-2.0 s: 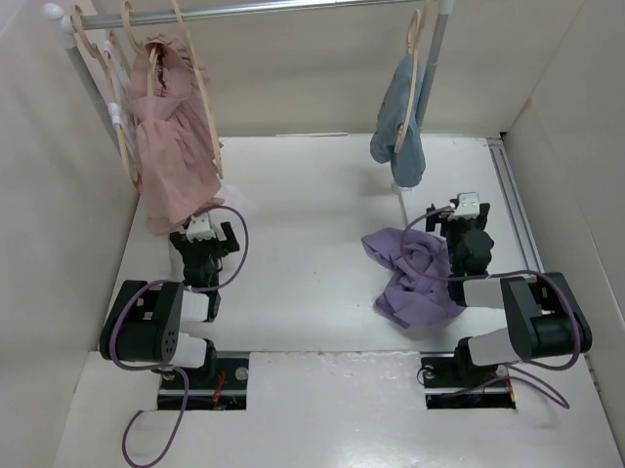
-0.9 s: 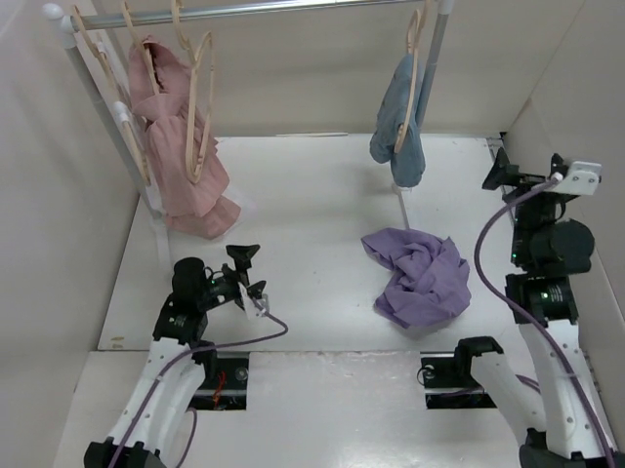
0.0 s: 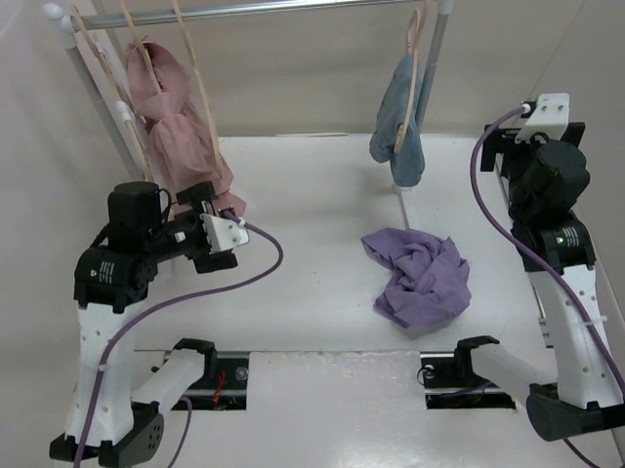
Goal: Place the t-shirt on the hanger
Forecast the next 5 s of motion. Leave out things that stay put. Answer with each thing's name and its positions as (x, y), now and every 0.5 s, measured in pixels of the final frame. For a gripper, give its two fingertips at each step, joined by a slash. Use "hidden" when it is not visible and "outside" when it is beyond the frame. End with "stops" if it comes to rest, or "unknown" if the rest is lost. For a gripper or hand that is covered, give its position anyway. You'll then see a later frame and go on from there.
purple t-shirt: (418, 276) (418, 276) (418, 276) (387, 278) (353, 263) (302, 244) (291, 244) (284, 245) (282, 241) (290, 233) (309, 262)
robot's left gripper: (219, 198)/(233, 245) (202, 195)/(229, 241) (223, 225)/(244, 267) (224, 233)/(244, 273) (234, 238)/(251, 274) (242, 235)/(257, 272) (263, 268)/(266, 306) (312, 267)/(310, 295) (339, 280)/(337, 287) (282, 279)/(281, 280) (219, 290)/(218, 292)
robot's right gripper: (498, 137)/(551, 137) (480, 165)/(518, 169) (429, 253)/(460, 263) (383, 262)/(383, 262) (309, 221)/(309, 221) (269, 188)/(273, 188) (313, 236)/(339, 230) (313, 238)/(330, 229) (309, 235)/(311, 234) (366, 234)/(366, 234) (388, 275)/(388, 275)

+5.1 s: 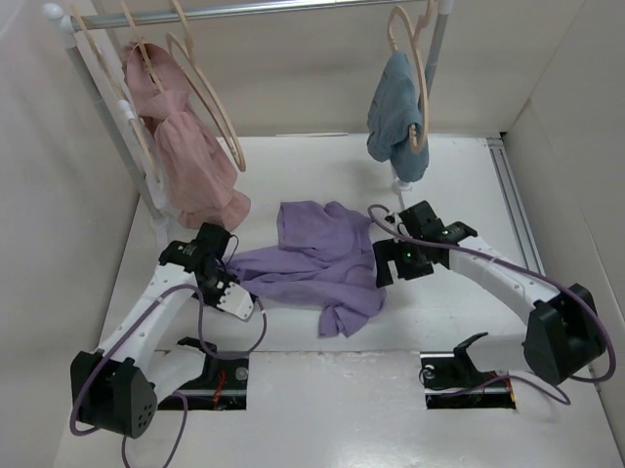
beige hanger: (206, 95) (206, 95) (205, 96) (204, 97) (203, 97) (203, 97) (203, 97) (206, 96) (216, 92) (230, 87) (247, 101)
robot's left gripper: (207, 284)/(202, 291) (248, 248)/(235, 285) (250, 266)/(242, 290) (234, 292)/(226, 307) (246, 251)/(245, 286) (230, 236)/(256, 265) (222, 239)/(254, 260) (222, 237)/(254, 258) (221, 237)/(254, 258) (220, 236)/(254, 257) (224, 232)/(256, 256)
robot's right gripper: (378, 285)/(404, 279) (371, 263)/(393, 259) (371, 264)/(371, 264) (393, 284)/(401, 284) (373, 276)/(400, 264) (311, 227)/(337, 197) (214, 132)/(247, 103) (194, 125)/(229, 105) (208, 123)/(224, 116) (210, 131)/(224, 121) (240, 131)/(251, 119)

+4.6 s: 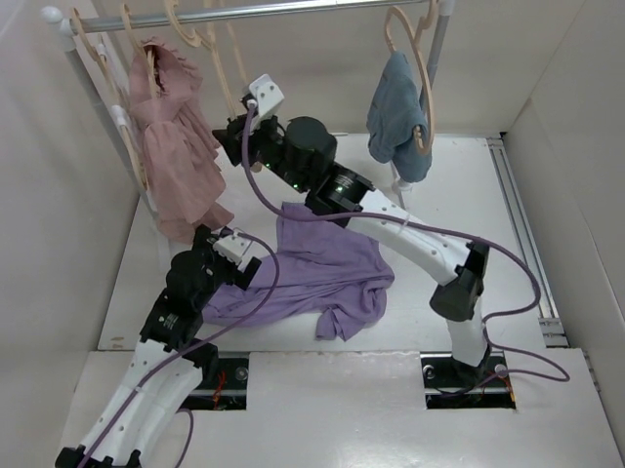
purple t-shirt: (309, 274) (309, 274) (305, 275) (302, 275) (301, 275) (301, 275) (301, 275) (301, 275) (301, 275) (302, 275) (287, 278)
beige hanger: (231, 86) (252, 105) (300, 172) (335, 219) (341, 230) (338, 233) (334, 232) (330, 237) (359, 247) (401, 263) (425, 277)
robot's left gripper: (220, 235)/(253, 256) (228, 233)/(259, 258) (254, 215)/(278, 251) (287, 182)/(302, 223) (302, 190)/(308, 227) (304, 220)/(304, 223) (303, 227)/(303, 230) (301, 230)/(301, 233) (301, 198)/(308, 238) (327, 231)/(334, 268) (303, 274)/(303, 276)
robot's right gripper: (215, 129)/(229, 118) (254, 149)/(264, 136) (338, 206)/(344, 193) (358, 260)/(361, 248) (361, 268)/(362, 256) (363, 262)/(367, 250) (323, 250)/(337, 218) (309, 229)/(311, 226) (338, 230)/(339, 229) (391, 236)/(393, 236) (411, 245)/(412, 244)

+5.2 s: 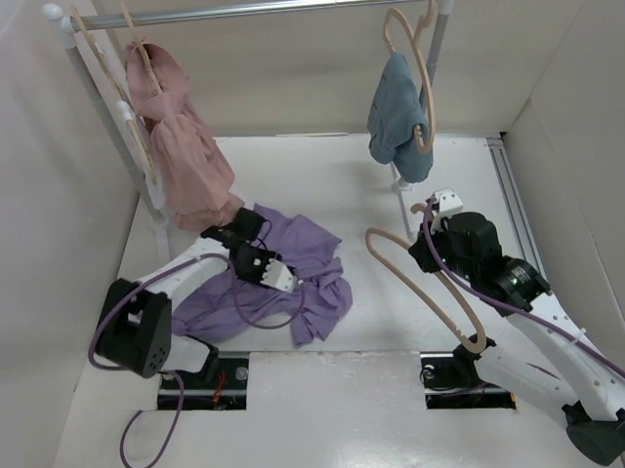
purple t-shirt: (268, 281) (259, 283) (250, 285) stops
beige hanger: (426, 279) (422, 283) (423, 284) (423, 284) (423, 284) (422, 283) (416, 282) (414, 281) (416, 280) (409, 279) (392, 274)
robot's left gripper: (262, 264)/(257, 275) (306, 213)/(312, 242) (330, 225)/(338, 240) (332, 234)/(334, 240) (326, 230)/(333, 242) (323, 242)/(323, 243) (306, 228)/(311, 239) (321, 228)/(327, 240) (320, 242)/(321, 244) (315, 238)/(315, 240) (314, 235)/(314, 236)
robot's right gripper: (410, 248)/(412, 248) (404, 253)/(405, 253) (406, 255)/(407, 255) (406, 255)/(408, 254) (406, 254)/(408, 254) (405, 254)/(406, 253) (394, 253)/(396, 253) (393, 254)/(395, 253) (395, 253)/(397, 253) (392, 255)/(393, 254) (368, 246)/(370, 245)

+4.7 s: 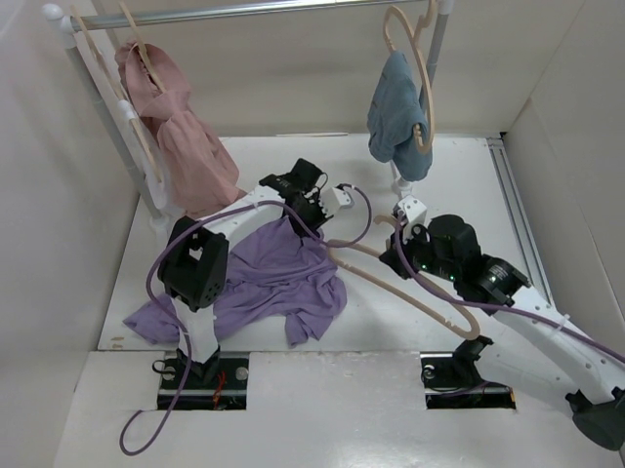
beige hanger: (401, 279) (385, 270) (375, 264) (370, 260) (354, 243) (343, 239) (336, 240) (330, 239) (332, 244) (325, 239) (308, 234)
robot's left gripper: (312, 234)/(313, 235) (311, 221)/(312, 222) (310, 225)/(310, 226) (307, 227)/(308, 228) (319, 210)/(319, 211) (329, 207)/(330, 209) (301, 207)/(307, 234) (293, 187)/(299, 228) (302, 223)/(302, 235) (302, 234)/(302, 236) (285, 240)/(286, 242)
robot's right gripper: (380, 256)/(382, 255) (362, 244)/(363, 243) (350, 247)/(351, 245) (350, 241)/(351, 240) (342, 222)/(343, 221) (323, 211)/(324, 210) (315, 219)/(316, 218) (312, 222)/(313, 220) (321, 228)/(322, 226) (322, 229)/(329, 216) (343, 219)/(365, 200)

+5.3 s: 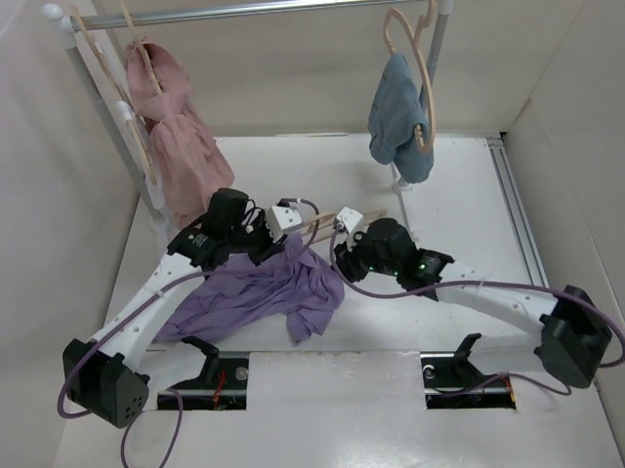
purple t-shirt: (254, 290) (253, 289) (254, 286) (273, 283) (290, 283) (286, 285) (283, 287) (284, 288) (287, 286) (292, 284) (311, 279)
beige hanger: (305, 232) (294, 228) (287, 228) (288, 246) (291, 252) (291, 254) (292, 253) (295, 256) (297, 257) (311, 249) (339, 246)
robot's left gripper: (282, 245)/(283, 247) (273, 243)/(275, 245) (264, 242)/(265, 244) (257, 254)/(258, 256) (257, 259)/(257, 261) (264, 256)/(264, 259) (264, 250)/(264, 252) (265, 251)/(265, 254) (266, 252)/(266, 255) (269, 236)/(269, 239) (255, 219)/(256, 221)
robot's right gripper: (331, 266)/(337, 258) (316, 279)/(330, 266) (314, 265)/(314, 265) (375, 242)/(375, 242) (394, 238)/(394, 238) (360, 233)/(360, 233) (352, 270)/(366, 244) (337, 266)/(349, 237) (318, 252)/(320, 246) (340, 247)/(341, 245) (369, 248)/(370, 247)

